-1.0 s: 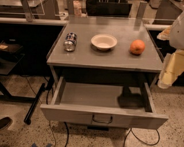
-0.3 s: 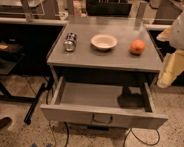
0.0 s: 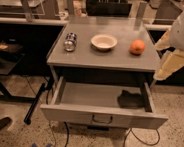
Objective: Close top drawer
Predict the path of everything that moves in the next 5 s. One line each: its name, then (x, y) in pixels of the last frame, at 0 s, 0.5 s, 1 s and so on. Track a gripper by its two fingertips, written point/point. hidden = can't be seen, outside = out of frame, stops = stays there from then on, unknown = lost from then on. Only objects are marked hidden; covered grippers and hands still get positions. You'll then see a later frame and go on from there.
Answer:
grey top drawer with handle: (103, 102) (103, 102) (103, 102) (103, 102) (103, 102) (103, 102) (103, 102) (103, 102) (103, 102) (103, 99) (103, 97)
robot gripper with yellow fingers: (157, 78)/(155, 47) (155, 68)/(154, 56) (155, 63)/(153, 60) (154, 79)/(153, 75) (152, 96)/(151, 93) (149, 114)/(148, 111) (141, 128)/(140, 124) (135, 129)/(134, 125) (130, 124)/(130, 121) (126, 119)/(126, 116) (123, 113)/(123, 111)

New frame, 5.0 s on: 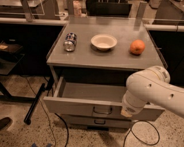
grey top drawer with handle: (103, 97) (103, 95) (103, 94) (103, 92) (103, 90) (103, 88) (103, 86) stops
robot gripper with yellow fingers: (123, 113)/(123, 111) (119, 111)/(119, 108) (117, 109)/(117, 106) (115, 115)/(118, 101) (114, 121)/(118, 96) (113, 125)/(119, 92) (114, 120)/(119, 95) (115, 111)/(117, 98) (115, 100)/(115, 97) (113, 97)/(114, 95) (113, 96)/(113, 93)

